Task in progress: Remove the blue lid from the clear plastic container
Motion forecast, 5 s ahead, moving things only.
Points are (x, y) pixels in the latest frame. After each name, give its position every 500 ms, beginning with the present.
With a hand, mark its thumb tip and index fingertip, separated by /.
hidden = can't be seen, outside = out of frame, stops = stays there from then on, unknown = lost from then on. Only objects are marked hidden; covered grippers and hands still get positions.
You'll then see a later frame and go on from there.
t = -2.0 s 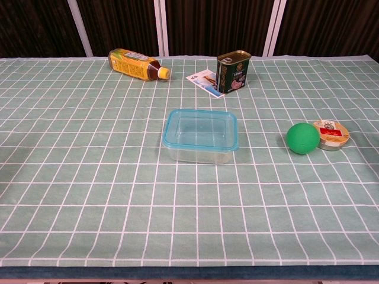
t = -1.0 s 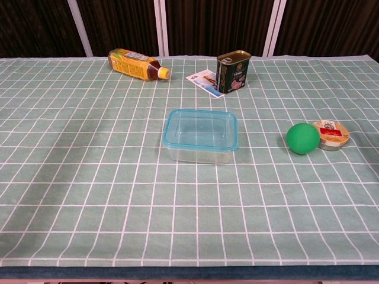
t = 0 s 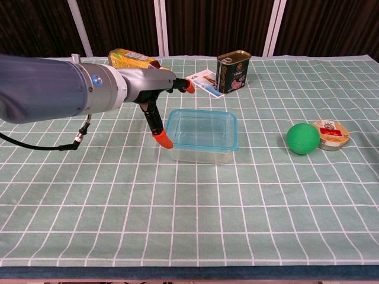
blue plastic lid: (201, 130) (202, 129) (206, 127) (210, 128) (217, 134) (219, 143) (226, 147) (228, 147) (230, 149) stops
clear plastic container: (201, 139) (201, 139) (205, 137) (210, 138) (216, 144) (218, 153) (224, 157) (227, 157) (229, 159) stops
left robot hand: (172, 147)/(194, 92) (187, 157)/(207, 106) (200, 158)/(219, 108) (202, 158)/(229, 107) (204, 165)/(242, 113) (205, 173)/(245, 124) (213, 176)/(251, 128) (217, 177)/(253, 128) (218, 179)/(255, 130) stops
right robot hand: outside outside outside outside outside (309, 180)/(300, 109) (279, 177)/(279, 110) (272, 182)/(275, 115) (267, 180)/(272, 115) (266, 176)/(273, 113) (265, 177)/(273, 115)

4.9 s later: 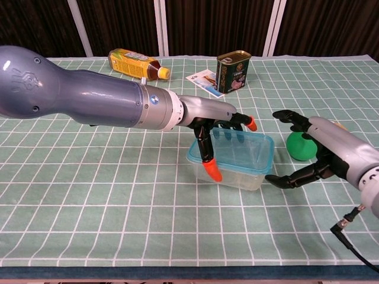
blue plastic lid: (231, 150) (232, 151) (232, 148) (232, 146) (234, 144) (239, 147) (238, 143) (232, 143) (231, 141) (229, 137) (230, 133)
clear plastic container: (230, 160) (231, 161) (231, 160) (231, 159) (233, 158) (238, 163) (236, 158) (232, 159) (230, 157) (228, 152) (228, 149)
left robot hand: (220, 180)/(255, 130) (220, 182)/(255, 131) (220, 181)/(255, 131) (221, 179)/(256, 130) (223, 177)/(257, 128) (228, 182)/(262, 132) (227, 177)/(261, 127) (220, 177)/(256, 127) (219, 175)/(254, 126) (216, 172)/(253, 122) (217, 169)/(255, 118)
right robot hand: (265, 177)/(273, 115) (263, 176)/(273, 114) (260, 168)/(274, 106) (259, 163)/(275, 101) (260, 159)/(277, 96) (264, 157)/(280, 92) (262, 155)/(261, 124) (256, 156)/(257, 130) (256, 152)/(259, 138) (257, 151)/(262, 139) (259, 151)/(265, 140)

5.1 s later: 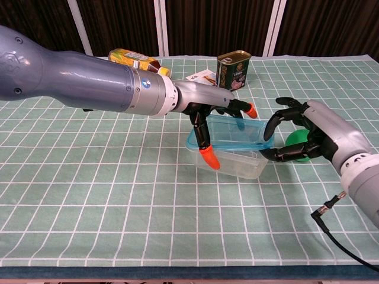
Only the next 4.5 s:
blue plastic lid: (230, 133) (231, 135) (235, 132) (248, 125) (261, 124) (285, 131) (300, 120) (319, 108) (338, 102) (336, 115)
clear plastic container: (228, 149) (230, 150) (230, 148) (231, 145) (229, 162) stops
green ball: (302, 145) (302, 145) (305, 145) (311, 146) (317, 146) (319, 144) (319, 143) (346, 152) (351, 156) (351, 156)
small round orange-topped tin: hidden hidden hidden (327, 134) (329, 133) (330, 133) (333, 133) (336, 132) (343, 132) (343, 131)
left robot hand: (218, 169)/(255, 117) (216, 171)/(255, 120) (211, 168)/(252, 118) (202, 162)/(246, 113) (190, 159)/(235, 110) (192, 133)/(235, 84) (182, 121)/(225, 70) (165, 110)/(207, 53) (142, 103)/(185, 43) (118, 98)/(161, 34)
right robot hand: (260, 151)/(266, 140) (261, 156)/(266, 145) (265, 153)/(271, 143) (275, 141)/(282, 135) (285, 138)/(295, 131) (288, 129)/(300, 127) (304, 117)/(316, 114) (321, 104)/(333, 101) (341, 96)/(356, 92) (348, 104)/(372, 92)

